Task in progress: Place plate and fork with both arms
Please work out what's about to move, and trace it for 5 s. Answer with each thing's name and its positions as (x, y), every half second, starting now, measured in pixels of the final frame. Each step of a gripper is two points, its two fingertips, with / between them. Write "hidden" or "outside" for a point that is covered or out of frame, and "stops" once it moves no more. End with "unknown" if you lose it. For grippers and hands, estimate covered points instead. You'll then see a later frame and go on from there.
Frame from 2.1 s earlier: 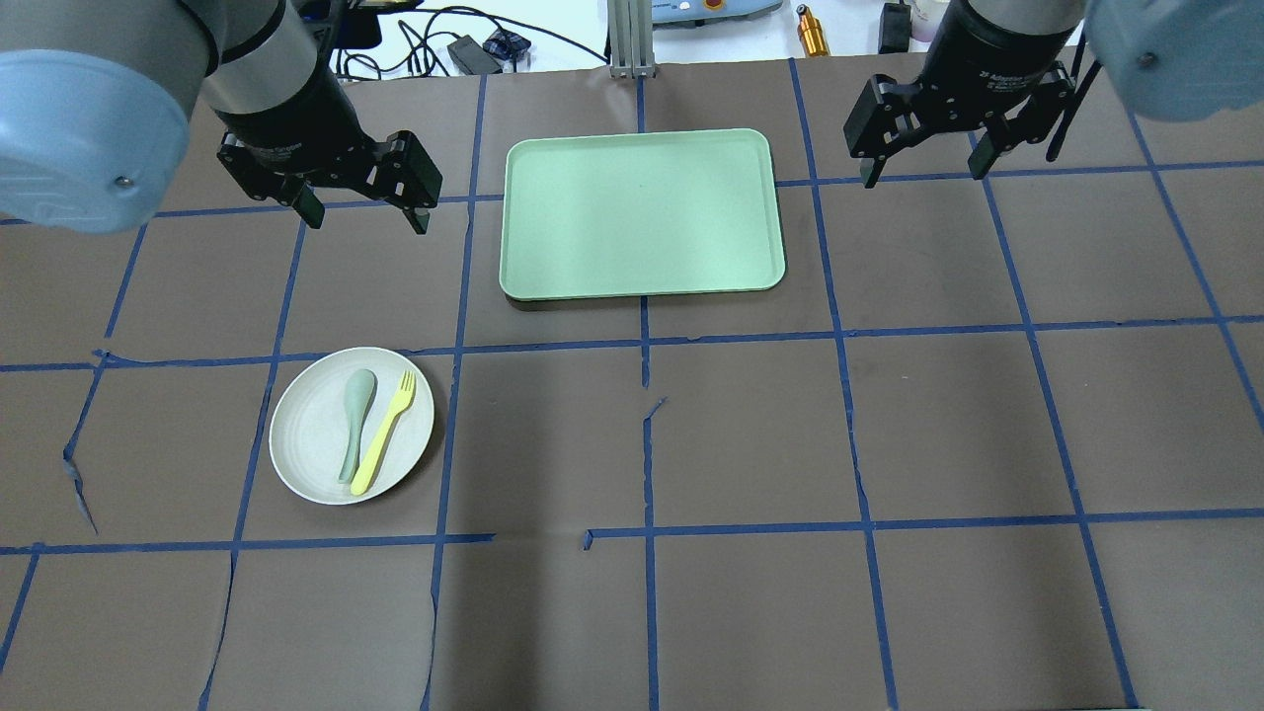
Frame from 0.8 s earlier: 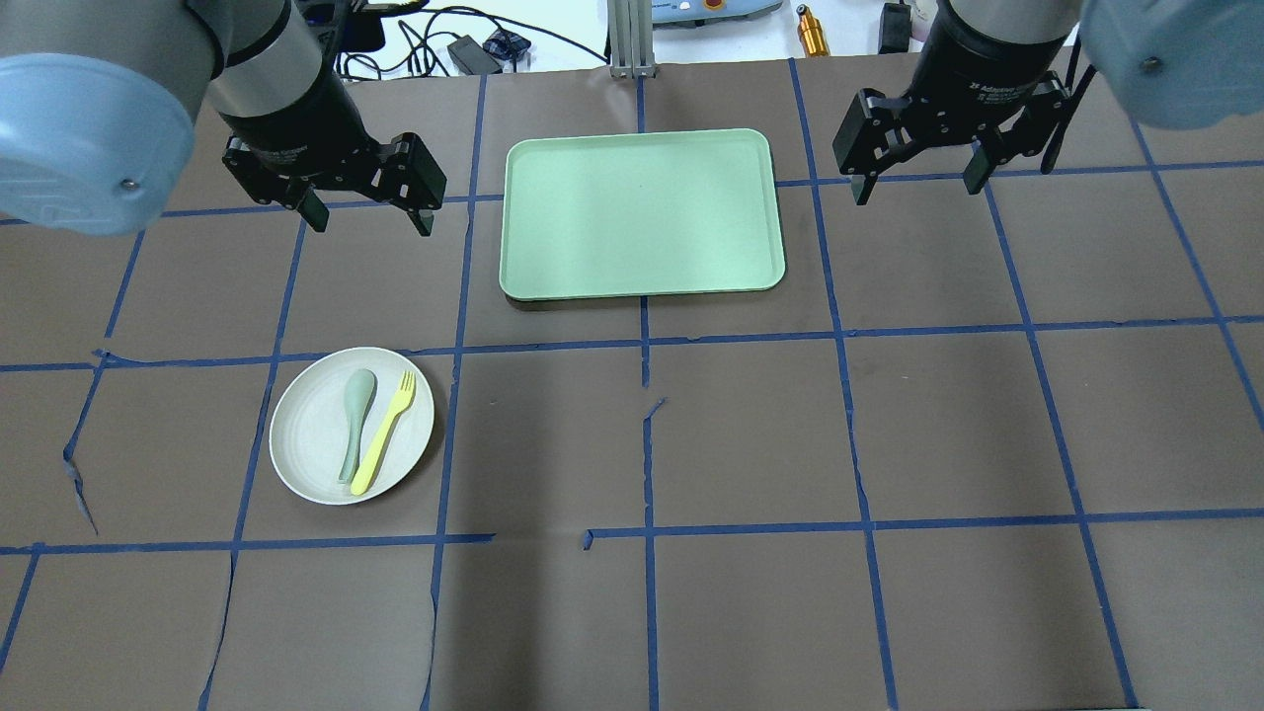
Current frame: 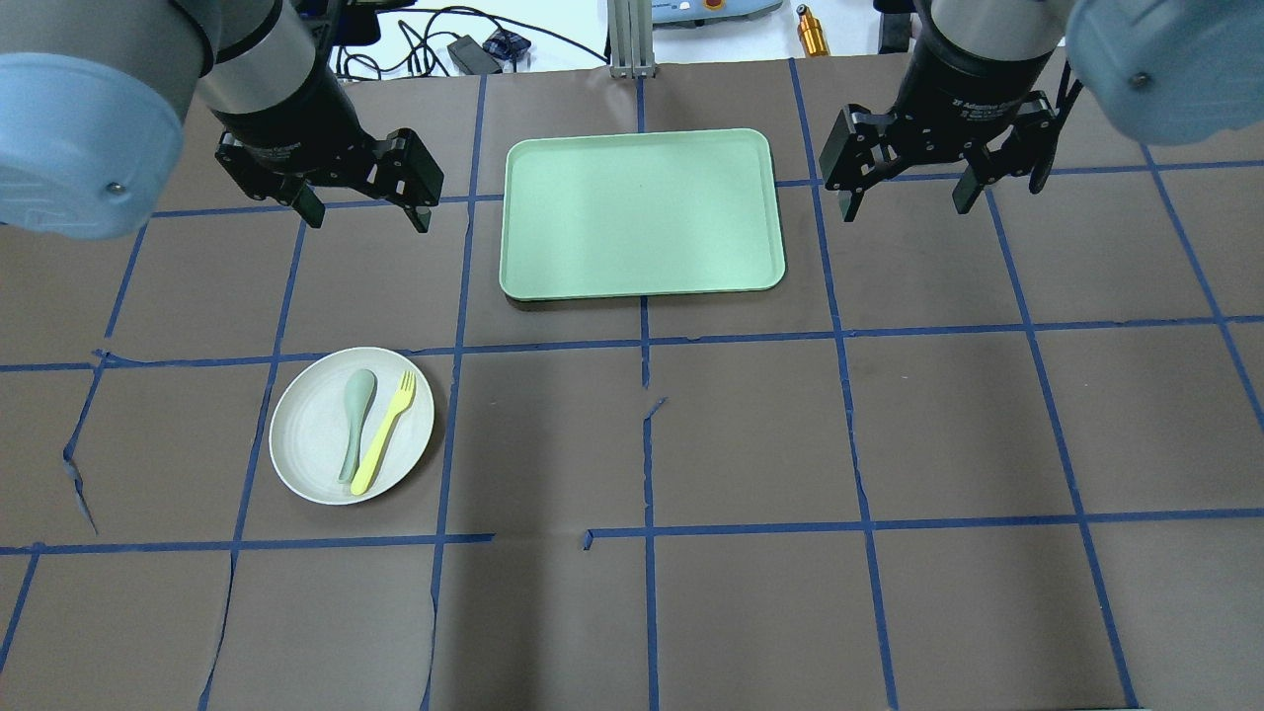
white round plate: (352, 425) (352, 425) (352, 425) (352, 425) (362, 414) (435, 344) (508, 273) (576, 211) (603, 205) (630, 200) (640, 198)
yellow plastic fork: (383, 433) (383, 433) (383, 433) (383, 433) (394, 422) (465, 352) (537, 281) (604, 218) (630, 212) (656, 206) (666, 203)
pale green spoon: (355, 423) (355, 423) (355, 423) (355, 423) (366, 413) (441, 346) (516, 278) (586, 219) (611, 214) (637, 209) (646, 207)
robot's left gripper: (324, 219)/(421, 222) (325, 219)/(422, 221) (290, 288)/(374, 294) (265, 384)/(330, 390) (261, 420)/(304, 421) (287, 402)/(292, 402) (371, 288)/(374, 287) (505, 207)/(507, 206) (557, 188)/(559, 187) (563, 208)/(579, 203) (477, 189)/(541, 179)

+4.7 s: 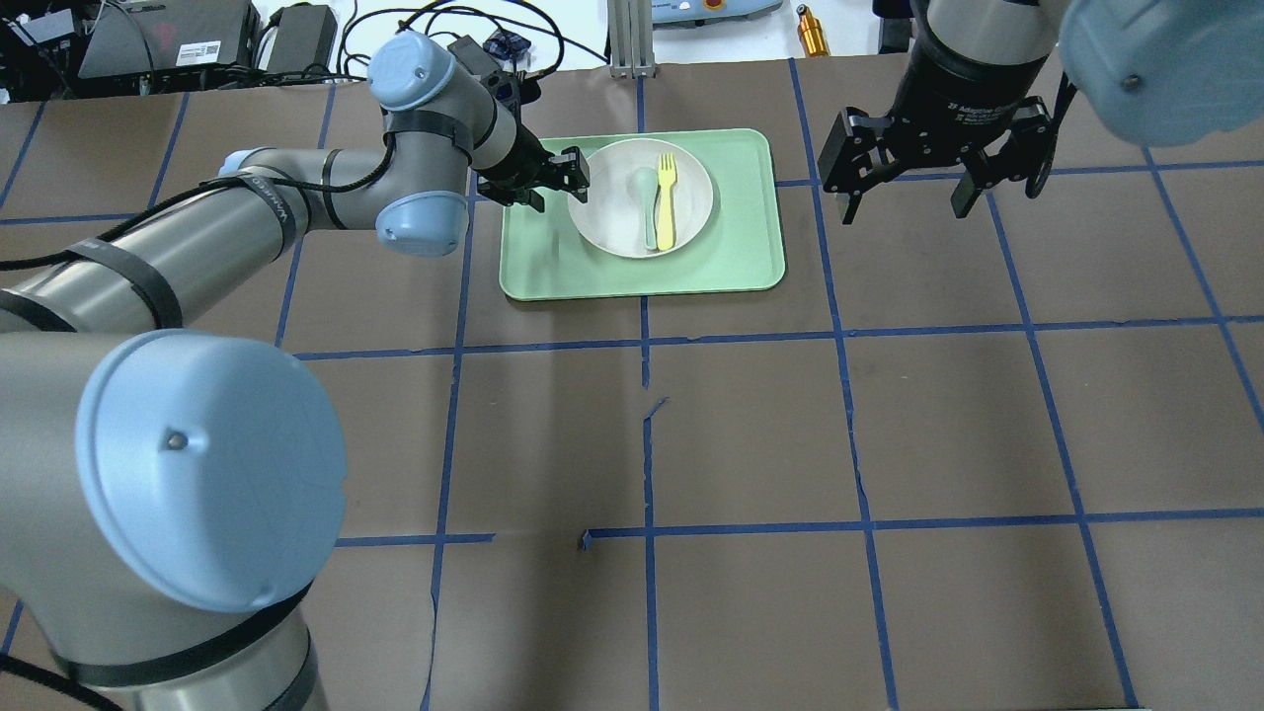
robot's left gripper: (541, 202)/(577, 194) (441, 182)/(515, 175) (370, 180)/(464, 173) (354, 210)/(452, 204) (352, 214)/(450, 209) (354, 217)/(452, 214) stops
robot's right gripper: (849, 214)/(952, 210) (848, 214)/(952, 210) (848, 214)/(952, 209) (827, 191)/(925, 181) (686, 146)/(761, 134) (641, 154)/(699, 153) (645, 176)/(692, 177) (661, 192)/(687, 192) (665, 197)/(690, 197) stops

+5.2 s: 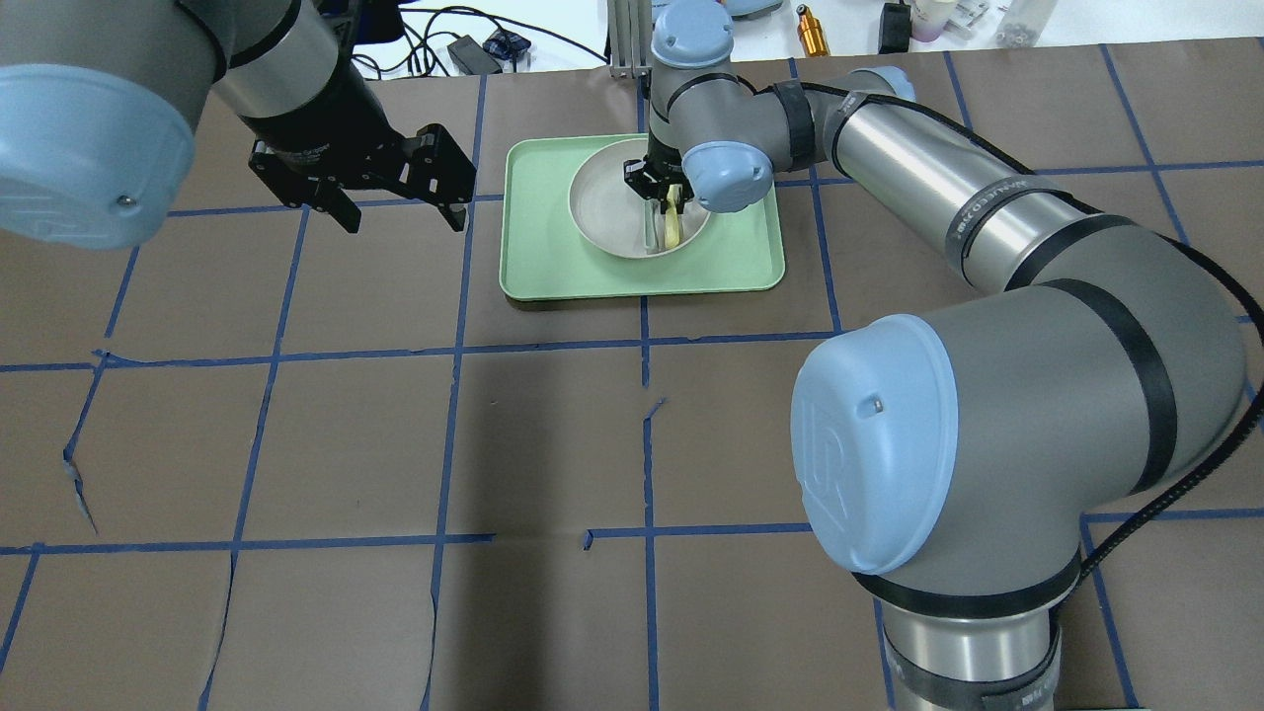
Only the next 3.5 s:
yellow plastic fork: (671, 201) (686, 184) (706, 195) (727, 209) (739, 217) stops
robot's left gripper: (361, 224)/(456, 220) (362, 225)/(457, 221) (362, 225)/(458, 221) (362, 226)/(458, 222) (360, 225)/(456, 221) (358, 223)/(454, 220) (356, 225)/(453, 220) (333, 220)/(433, 218)
robot's right gripper: (666, 204)/(684, 204) (680, 184)/(686, 184) (750, 179)/(756, 179) (753, 212)/(759, 212) (730, 206)/(763, 206) (752, 163)/(829, 161) (837, 171)/(940, 170) (861, 198)/(971, 196)

